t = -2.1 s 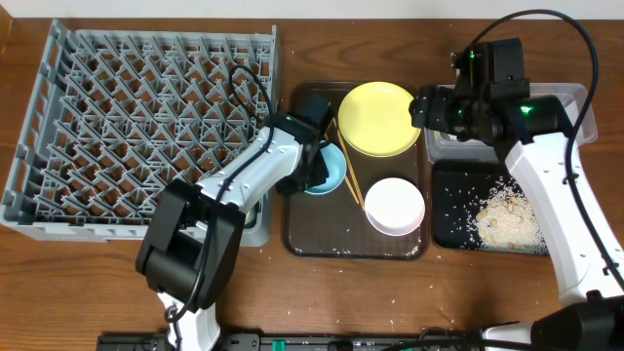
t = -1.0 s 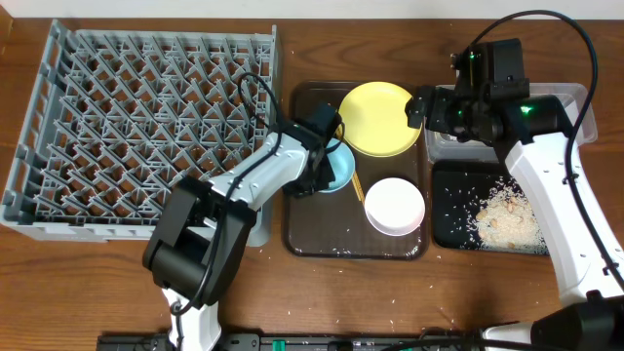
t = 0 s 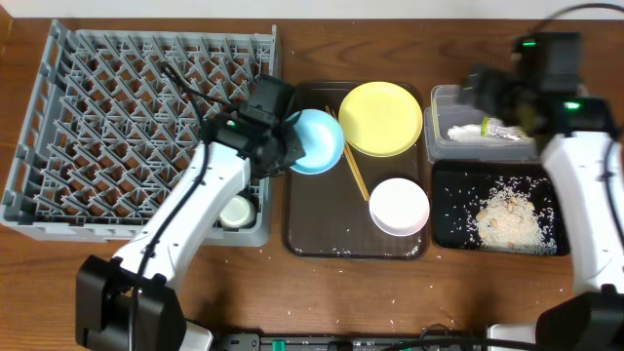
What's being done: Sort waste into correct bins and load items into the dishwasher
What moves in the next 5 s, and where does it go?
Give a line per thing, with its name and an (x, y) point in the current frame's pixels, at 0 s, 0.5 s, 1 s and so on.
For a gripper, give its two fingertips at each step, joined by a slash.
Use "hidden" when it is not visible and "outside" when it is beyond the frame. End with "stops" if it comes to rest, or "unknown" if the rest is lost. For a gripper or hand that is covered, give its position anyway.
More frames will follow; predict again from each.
light blue bowl: (312, 141) (277, 136) hidden hidden (199, 132) (207, 136) (229, 146) (241, 163) stops
robot's left gripper: (284, 154)/(286, 154) (248, 147)/(250, 147) (197, 144)/(199, 144) (167, 127)/(169, 126) (184, 131)/(185, 130) (188, 141)/(189, 140) (212, 153)/(222, 154) (225, 157)/(260, 162) (311, 145)/(354, 142) (356, 195)/(395, 197) (369, 201)/(382, 201)
robot's right gripper: (468, 82)/(514, 102) (572, 89)/(606, 128) (569, 87)/(602, 127) stops

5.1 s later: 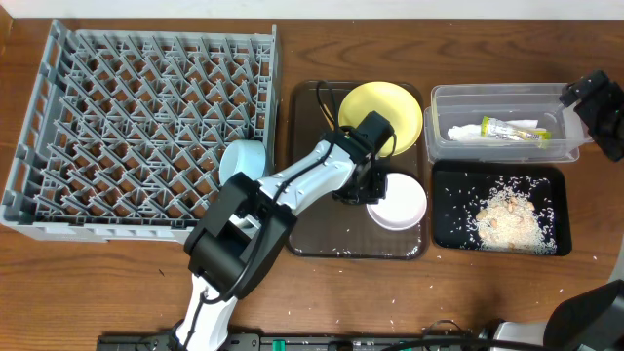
pale pink bowl: (397, 201) (393, 191) (286, 113) (216, 73) (218, 86) (236, 99) (239, 110) stops
yellow plate: (380, 119) (380, 119) (380, 119) (380, 119) (380, 119) (380, 119) (380, 119) (380, 119) (383, 119) (395, 118) (404, 117)
clear plastic bin: (508, 122) (508, 122) (508, 122) (508, 122) (508, 122) (508, 122) (508, 122) (508, 122) (510, 122) (516, 122) (522, 122)
robot's left gripper: (370, 199)/(377, 199) (368, 196)/(370, 196) (274, 110)/(276, 110) (185, 79)/(186, 78) (191, 89)/(192, 89) (213, 102)/(226, 103) (238, 102)/(270, 105) (310, 125)/(340, 115) (361, 150)/(384, 142) (367, 147)/(371, 145) (367, 130)/(368, 130)

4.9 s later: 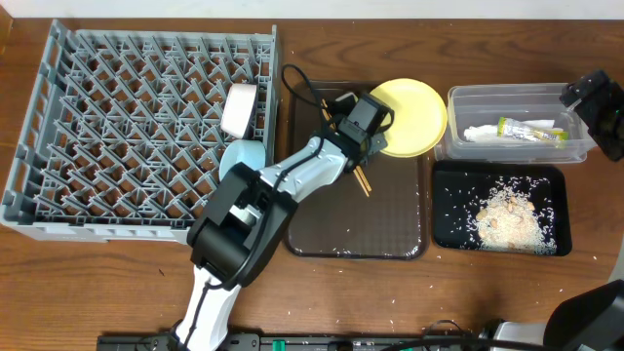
yellow plate: (405, 117) (402, 117) (400, 116) (400, 116) (400, 116) (400, 116) (396, 113) (385, 96) (371, 68) (262, 49) (204, 67)
robot's left gripper: (368, 136)/(369, 135) (348, 108)/(350, 108) (341, 80)/(360, 72) (350, 116)/(368, 109) (353, 122)/(369, 116) (357, 121)/(362, 119) (353, 117)/(354, 117) (347, 98)/(348, 97) (335, 64)/(336, 63) (190, 60)/(191, 59) (117, 91)/(119, 90)

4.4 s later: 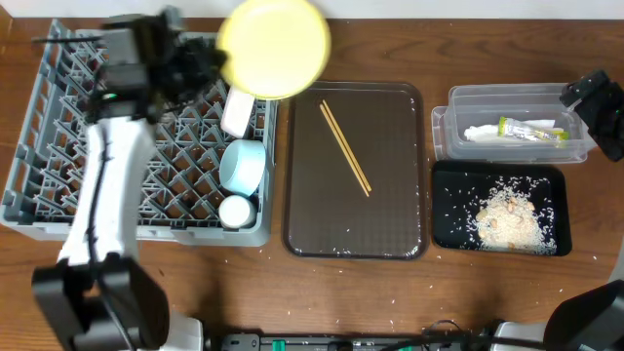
yellow plate: (273, 46) (216, 63) (159, 80) (171, 73) (186, 74) (198, 79) (198, 85) stops
robot's left gripper: (218, 58)/(219, 57) (127, 87)/(129, 87) (101, 92)/(103, 91) (126, 73)/(127, 72) (132, 76)/(134, 76) (146, 76)/(169, 73) (198, 70)/(224, 70) (206, 65)/(235, 61) (322, 127)/(345, 125) (342, 126)/(367, 125) (351, 135)/(372, 133)

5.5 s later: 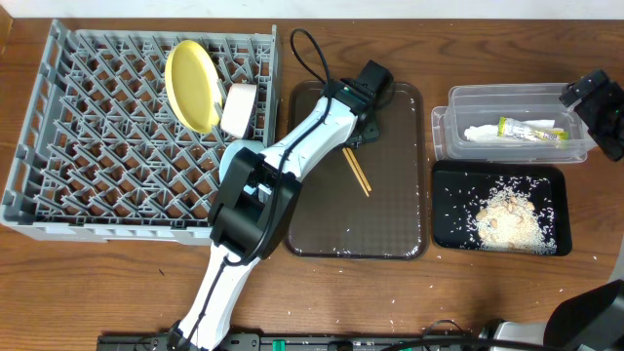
wooden chopstick: (347, 146) (350, 146) (355, 142) (322, 120) (243, 117) hidden hidden (185, 180) stops
wooden chopstick: (344, 151) (341, 153) (342, 151) (342, 151) (342, 151) (342, 151) (342, 151) (342, 151) (342, 151) (343, 151) (326, 143)
robot's left gripper: (343, 136)/(363, 132) (342, 138)/(361, 134) (358, 148)/(360, 148) (323, 106)/(325, 106) (202, 125)/(204, 125) (177, 149)/(197, 150) (260, 116)/(279, 119) (335, 139)/(351, 138) (339, 152)/(351, 149) (343, 155)/(350, 153) (348, 158)/(350, 158)

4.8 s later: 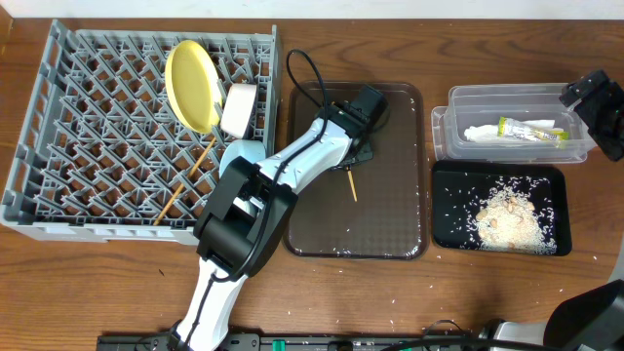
wooden chopstick: (345, 150) (298, 132) hidden (205, 148) stops
robot's left gripper: (345, 155)/(347, 155) (332, 139)/(334, 139) (210, 117)/(212, 118) (178, 141)/(195, 145) (181, 140)/(201, 143) (206, 139)/(252, 144) (258, 173)/(306, 195) (245, 161)/(296, 178) (190, 167)/(236, 171) (183, 198)/(229, 201) (172, 202)/(220, 202)

